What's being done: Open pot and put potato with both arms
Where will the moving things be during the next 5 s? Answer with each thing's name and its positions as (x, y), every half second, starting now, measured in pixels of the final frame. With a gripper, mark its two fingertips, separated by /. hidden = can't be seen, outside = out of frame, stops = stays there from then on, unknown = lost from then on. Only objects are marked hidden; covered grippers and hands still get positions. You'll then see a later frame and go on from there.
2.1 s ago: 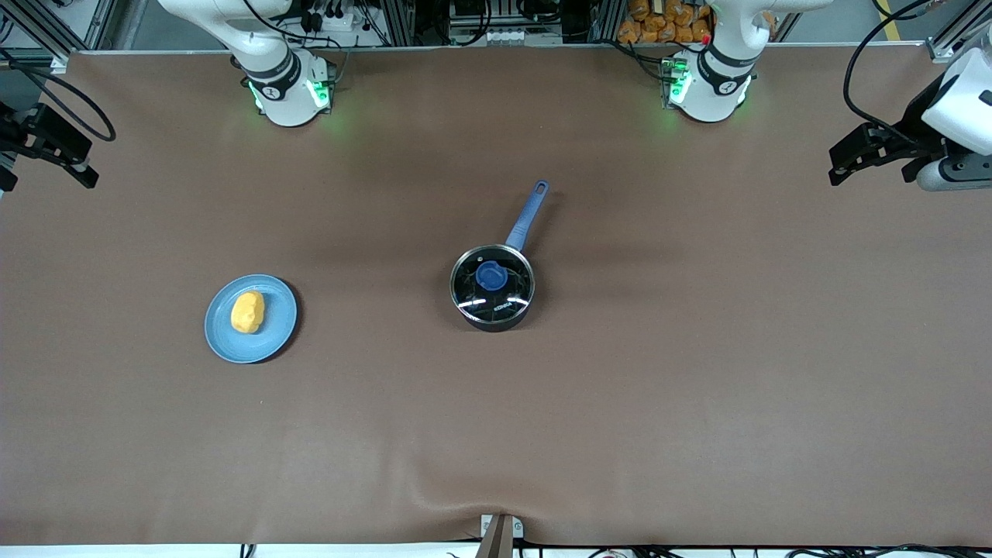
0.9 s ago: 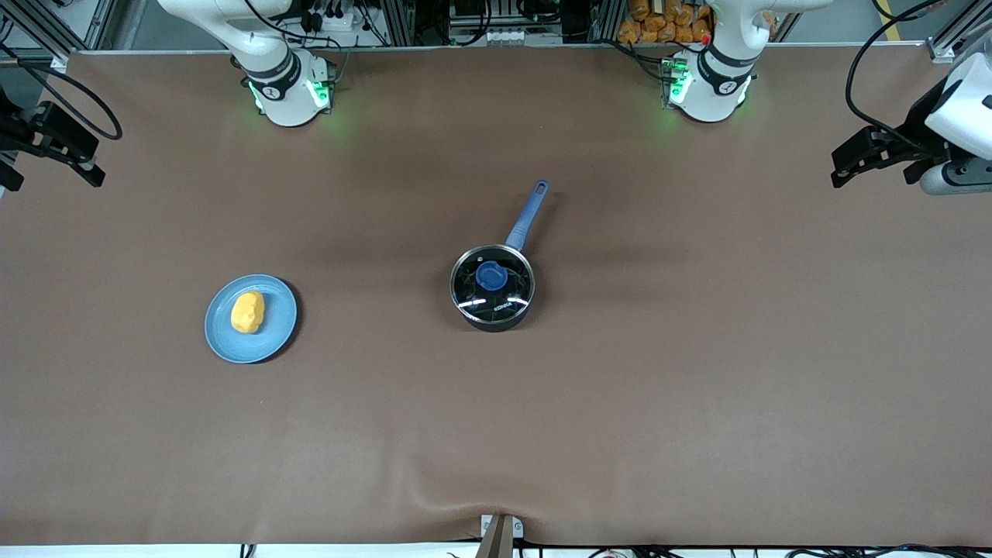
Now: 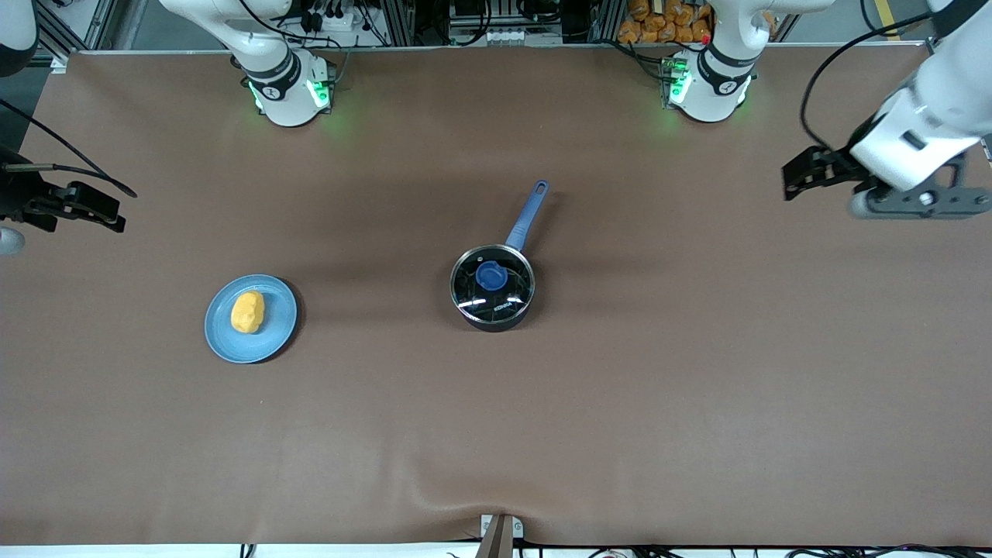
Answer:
robot's left gripper: (787, 196)/(850, 197) (721, 233)/(779, 231) (611, 265)/(663, 255) (533, 285)/(580, 269) (498, 289)/(537, 264) (487, 293)/(518, 262) (480, 289)/(508, 257) (476, 293)/(503, 261) (478, 295)/(504, 263) (482, 291)/(499, 269) (479, 292)/(496, 272)
robot's right gripper: (58, 226)/(121, 226) (53, 223)/(116, 224) (52, 222)/(115, 224) (51, 222)/(114, 224) (49, 229)/(112, 228) (108, 263)/(161, 262) (159, 287)/(205, 287) (194, 296)/(235, 296) (224, 300)/(263, 300) (234, 304)/(272, 304) (233, 304)/(271, 304)

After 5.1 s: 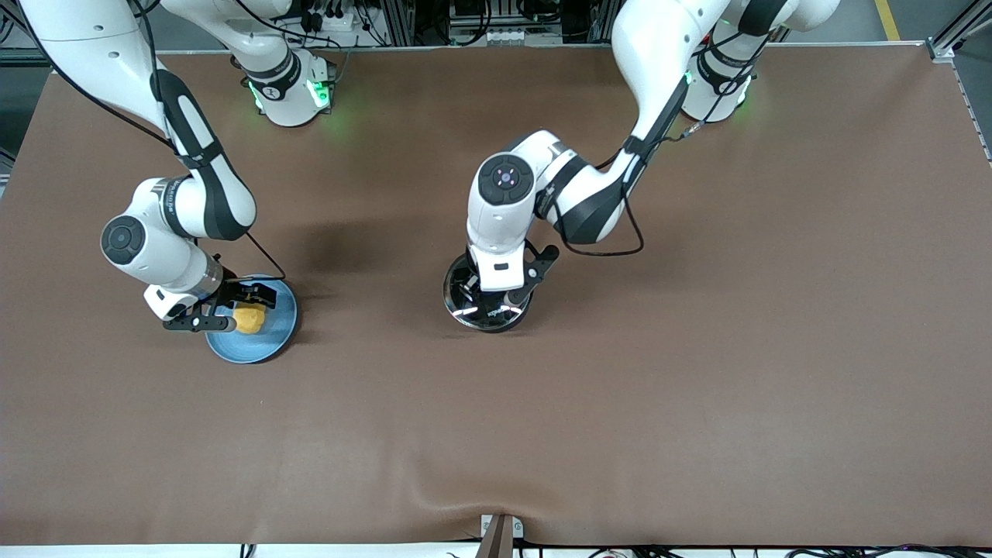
yellow potato: (248, 315) (248, 316) (248, 317) (247, 318) (232, 315) (203, 302) (224, 288) (301, 281) (391, 277) (461, 283) (489, 293)
glass lid with blue knob: (487, 288) (525, 300) (594, 321) (644, 333) (675, 337) (709, 339) (738, 340) (746, 336) (734, 325) (724, 313) (721, 308)
robot's left gripper: (477, 293)/(494, 272) (516, 301)/(535, 278) (593, 327)/(613, 303) (641, 339)/(663, 317) (669, 342)/(693, 322) (702, 343)/(728, 327) (740, 342)/(768, 331) (740, 339)/(768, 330) (731, 332)/(756, 324) (719, 313)/(742, 305) (716, 309)/(739, 302)
robot's right gripper: (232, 305)/(270, 304) (229, 306)/(267, 305) (230, 309)/(268, 309) (241, 311)/(264, 311) (229, 312)/(252, 312) (187, 290)/(213, 288) (211, 281)/(241, 279) (289, 269)/(319, 269) (380, 267)/(408, 270) (454, 272)/(481, 272) (481, 286)/(505, 285)

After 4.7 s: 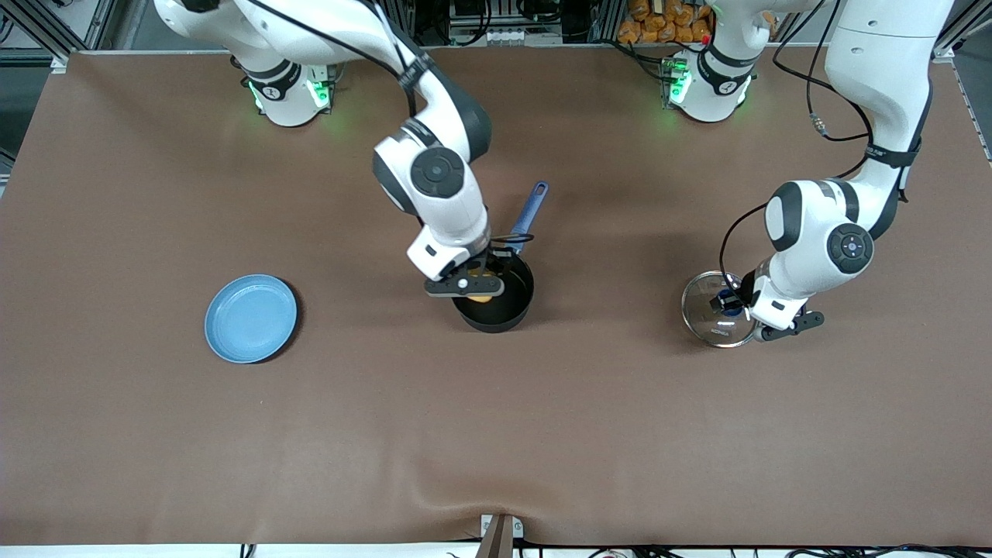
robot's left gripper: (716, 309)/(739, 302) (716, 310)/(740, 302) (724, 313)/(762, 302) (740, 303)/(783, 293) (774, 291)/(827, 281) (798, 258)/(858, 248) (801, 228)/(863, 219) (813, 209)/(876, 200) (845, 195)/(910, 187) stops
robot's right gripper: (469, 278)/(495, 277) (482, 289)/(506, 287) (480, 293)/(503, 292) (475, 299)/(500, 298) (468, 303)/(507, 301) (424, 285)/(472, 286) (302, 250)/(360, 249) (172, 222)/(234, 220) (69, 207)/(134, 205) (53, 211)/(116, 209) (51, 213)/(117, 207)

